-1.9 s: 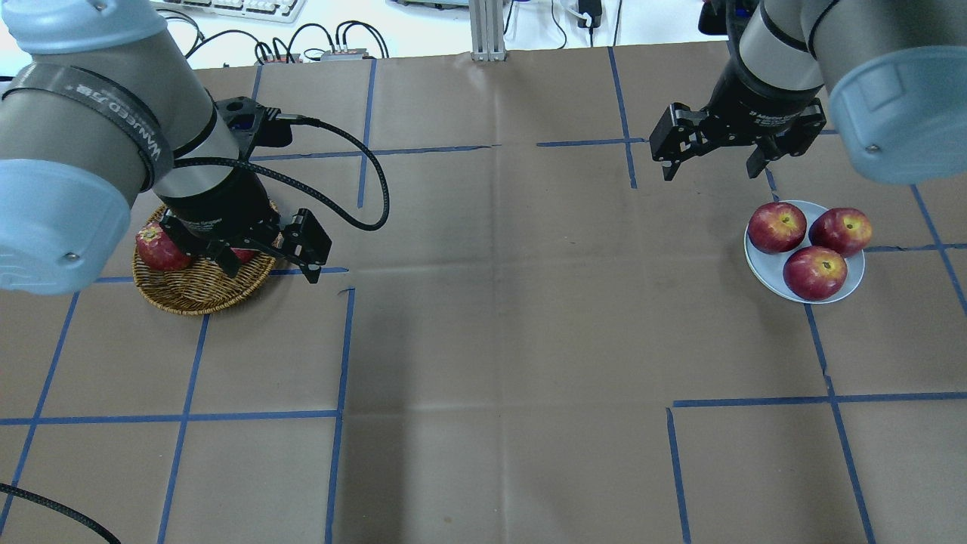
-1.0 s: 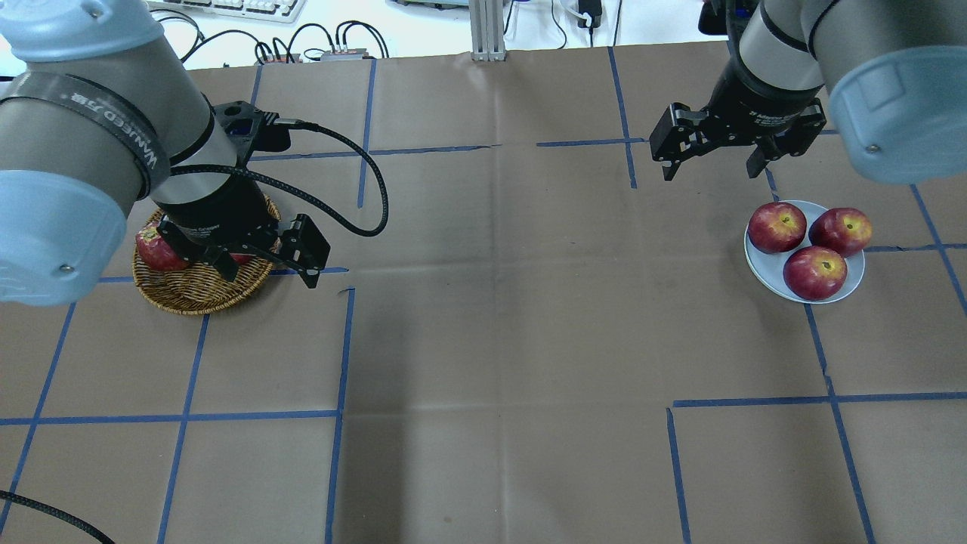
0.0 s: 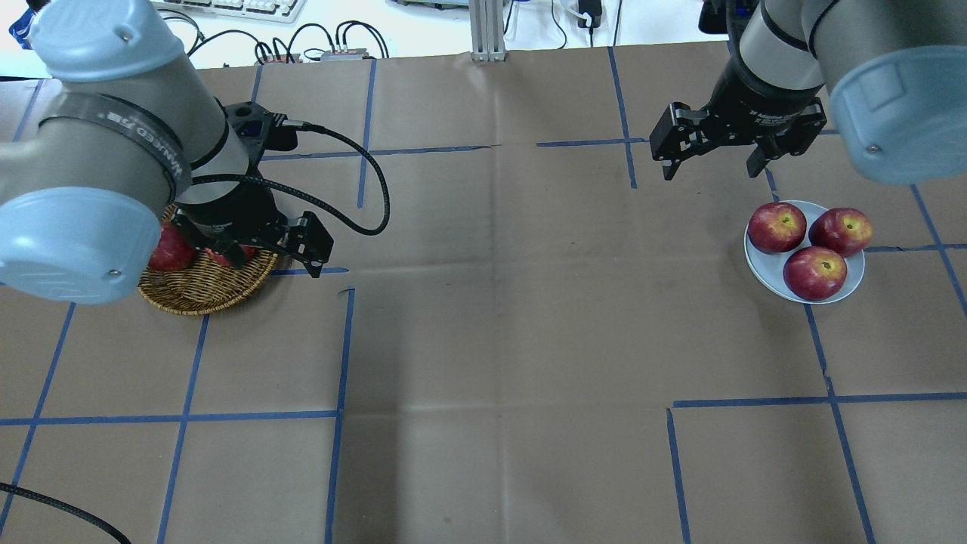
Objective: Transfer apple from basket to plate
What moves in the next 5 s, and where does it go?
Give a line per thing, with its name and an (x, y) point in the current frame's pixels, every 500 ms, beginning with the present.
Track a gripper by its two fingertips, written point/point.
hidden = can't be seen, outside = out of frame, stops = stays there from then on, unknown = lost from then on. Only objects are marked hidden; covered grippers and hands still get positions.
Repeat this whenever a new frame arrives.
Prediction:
red-yellow apple: (230, 245) (230, 245) (230, 245) (230, 245) (230, 245) (230, 245) (230, 244) (234, 236) (308, 219) (411, 216) (476, 232)
robot's left gripper: (247, 264)/(317, 271) (241, 260)/(296, 275) (205, 245)/(249, 266) (203, 239)/(244, 261) (205, 237)/(246, 260) (212, 235)/(248, 259) (220, 240)/(249, 262) (228, 237)/(250, 254) (283, 212)/(310, 227) (407, 213)/(439, 219) (473, 237)/(504, 239)

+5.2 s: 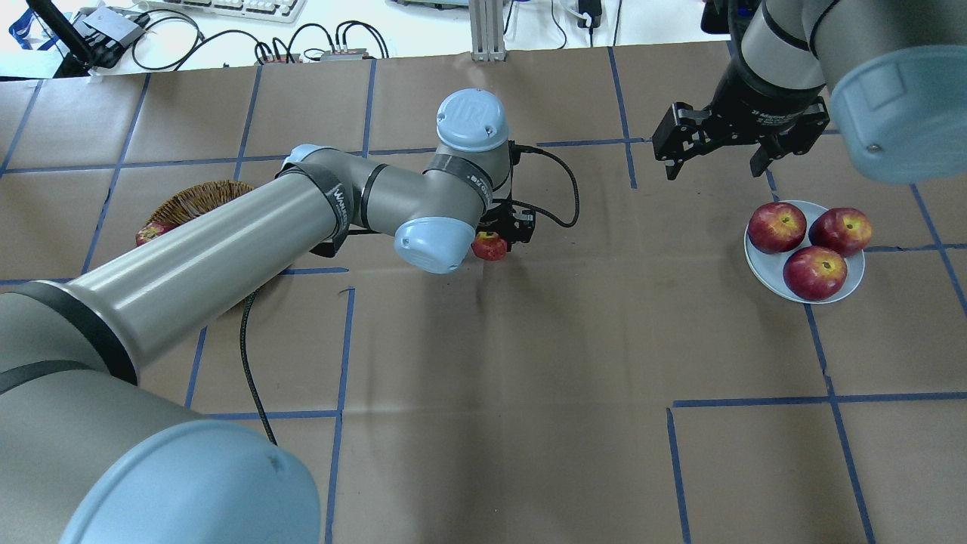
red-yellow apple: (489, 240) (494, 243) (496, 243) (497, 242) (497, 242) (497, 242) (497, 242) (497, 242) (503, 236) (526, 216) (589, 205)
robot's left gripper: (477, 244)/(508, 245) (479, 247)/(512, 248) (471, 246)/(522, 248) (435, 212)/(494, 213) (276, 192)/(349, 189) (225, 215)/(302, 215) (229, 220)/(305, 220) (233, 221)/(309, 222) (246, 222)/(321, 227) (249, 217)/(324, 224) (250, 212)/(325, 220)
robot's right gripper: (674, 171)/(751, 169) (674, 171)/(751, 169) (674, 171)/(751, 168) (673, 171)/(751, 168) (668, 168)/(746, 166) (586, 172)/(658, 172) (495, 207)/(554, 210) (478, 231)/(530, 233) (480, 244)/(528, 246) (491, 236)/(523, 238) (572, 193)/(609, 193)

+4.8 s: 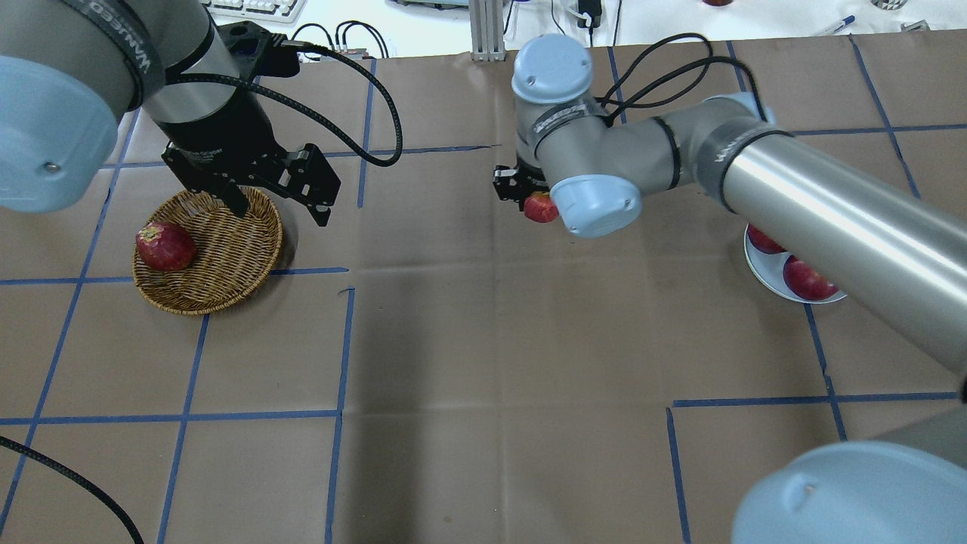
red-yellow apple: (541, 202) (679, 209) (818, 215) (844, 217) (840, 218) (834, 224) stops
robot's right gripper: (527, 205)/(562, 207) (675, 199)/(714, 195) (800, 224)/(838, 216) (813, 223)/(848, 212) (812, 224)/(847, 213) (808, 232)/(843, 222) (806, 233)/(855, 219) (823, 207)/(882, 189) (821, 157)/(885, 137) (754, 136)/(828, 126) (690, 160)/(772, 160)

